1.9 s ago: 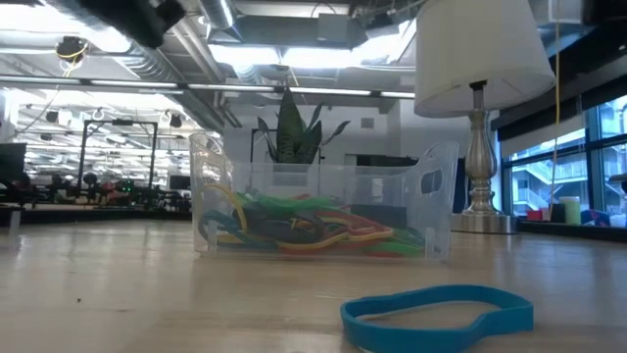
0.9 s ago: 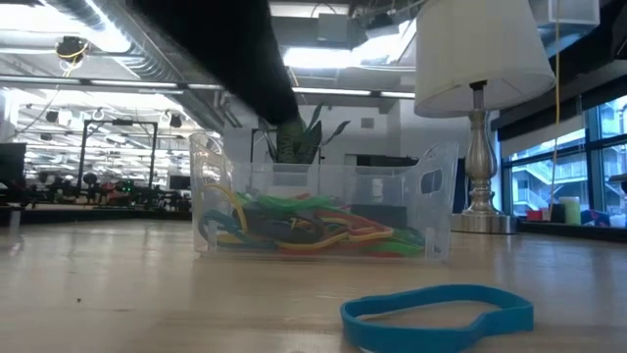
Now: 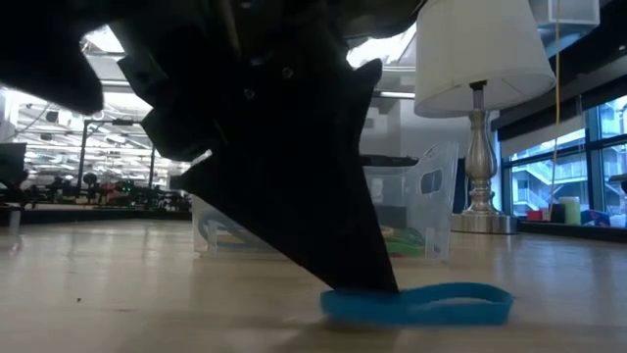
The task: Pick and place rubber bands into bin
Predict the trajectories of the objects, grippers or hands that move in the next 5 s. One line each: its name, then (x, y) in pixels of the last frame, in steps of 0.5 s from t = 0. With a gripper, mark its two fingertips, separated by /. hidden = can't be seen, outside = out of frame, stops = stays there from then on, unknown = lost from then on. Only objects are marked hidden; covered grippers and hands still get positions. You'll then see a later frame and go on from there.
blue rubber band: (416, 304) (367, 95) (349, 61) (351, 143) (353, 209) stops
robot's left gripper: (372, 322)/(375, 326) (369, 45)/(369, 45) (331, 84)/(331, 84) (339, 179)/(340, 180) (342, 144)/(349, 144) (328, 51)/(328, 49) (329, 65)/(329, 65) (260, 70)/(260, 70) (198, 76)/(198, 76) (172, 103)/(172, 103) (157, 115)/(157, 115)
robot's right gripper: outside outside outside outside outside outside outside outside outside outside (474, 4)/(474, 4)

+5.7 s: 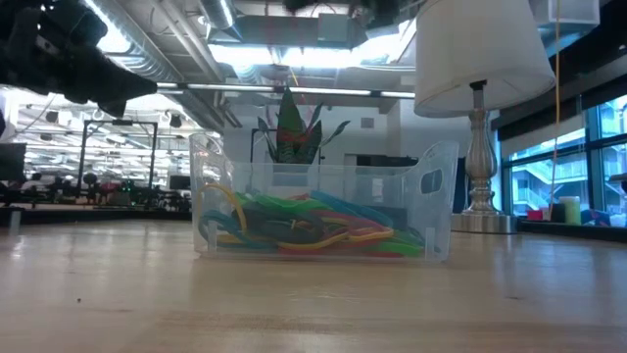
red rubber band: (287, 75) (279, 128) (271, 181) (263, 196) (238, 199) stops
robot's left gripper: (155, 88)/(155, 88) (156, 87)/(156, 87) (153, 86)/(153, 86) (156, 75)/(156, 75) stops
robot's right gripper: (288, 3)/(288, 3) (278, 113)/(278, 113) (282, 166)/(290, 170) (281, 167)/(298, 174) (311, 134)/(323, 142) (398, 99)/(398, 100) (475, 79)/(475, 79) (510, 80)/(509, 81) (523, 58)/(523, 58) (527, 51)/(527, 51) (528, 72)/(525, 74)

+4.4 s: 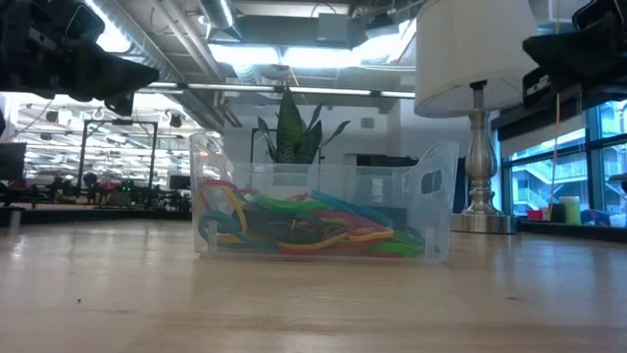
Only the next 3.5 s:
robot's right gripper: (527, 42)/(527, 42) (528, 72)/(525, 74) stops

